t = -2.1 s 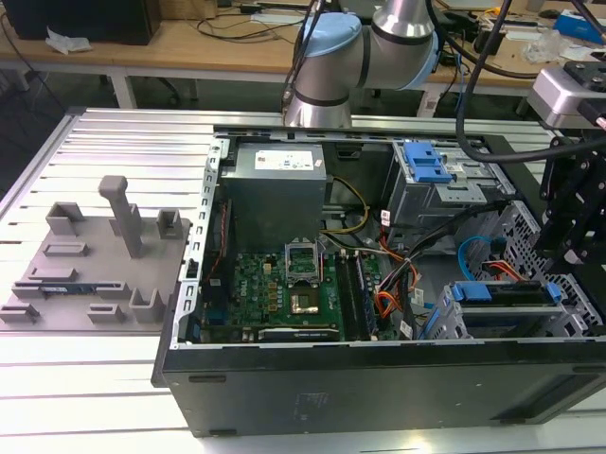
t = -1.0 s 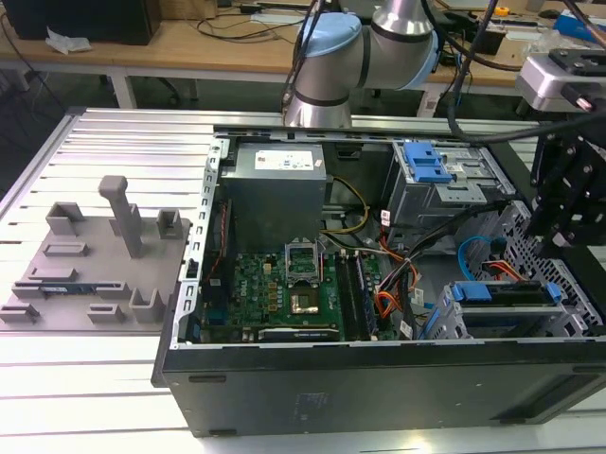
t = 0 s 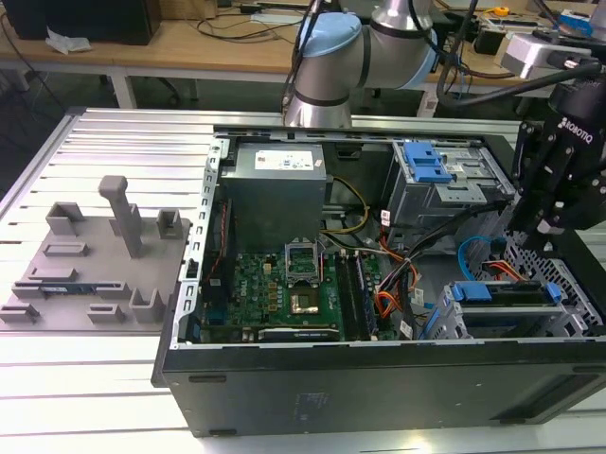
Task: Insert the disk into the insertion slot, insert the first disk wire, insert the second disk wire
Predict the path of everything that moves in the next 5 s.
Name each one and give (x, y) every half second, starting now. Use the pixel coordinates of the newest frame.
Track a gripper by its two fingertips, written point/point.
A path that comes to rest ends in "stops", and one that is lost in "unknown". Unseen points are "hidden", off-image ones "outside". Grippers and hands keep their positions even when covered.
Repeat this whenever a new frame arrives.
gripper: (516, 227)/(529, 244) (519, 228)/(533, 244) (509, 228)/(523, 243) (500, 232)/(514, 246) (498, 233)/(513, 246) (496, 236)/(511, 248) (497, 239)/(512, 251) (496, 239)/(510, 251) (496, 240)/(506, 249) (498, 242)/(503, 246) (499, 243)/(502, 246)

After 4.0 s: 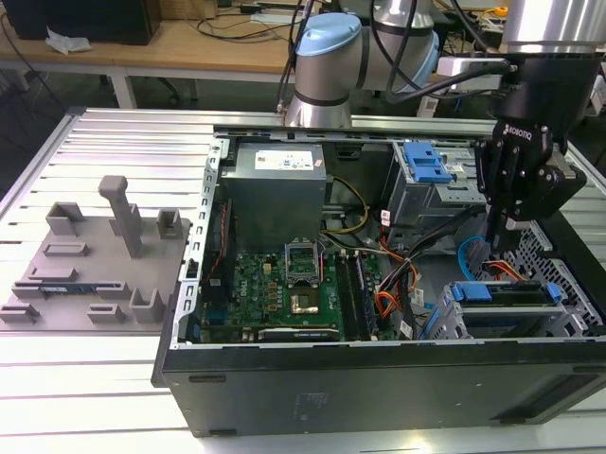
gripper: (496, 240)/(506, 249) (498, 242)/(503, 246) (499, 243)/(502, 246) (499, 243)/(502, 246) (497, 244)/(500, 247) (497, 244)/(500, 247) (507, 243)/(511, 246) (509, 242)/(512, 245) (510, 248)/(513, 252) (512, 255)/(515, 259) (509, 253)/(512, 258)

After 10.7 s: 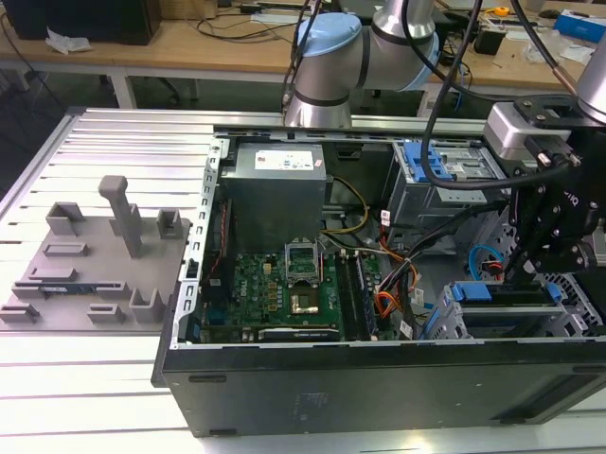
gripper: (517, 273)/(519, 278) (517, 274)/(520, 279) (517, 275)/(520, 280) (517, 275)/(520, 280) (516, 276)/(519, 281) (516, 278)/(518, 282) (515, 279)/(517, 284) (514, 281)/(516, 285) (511, 285)/(513, 290) (509, 275)/(517, 291) (523, 257)/(533, 273)

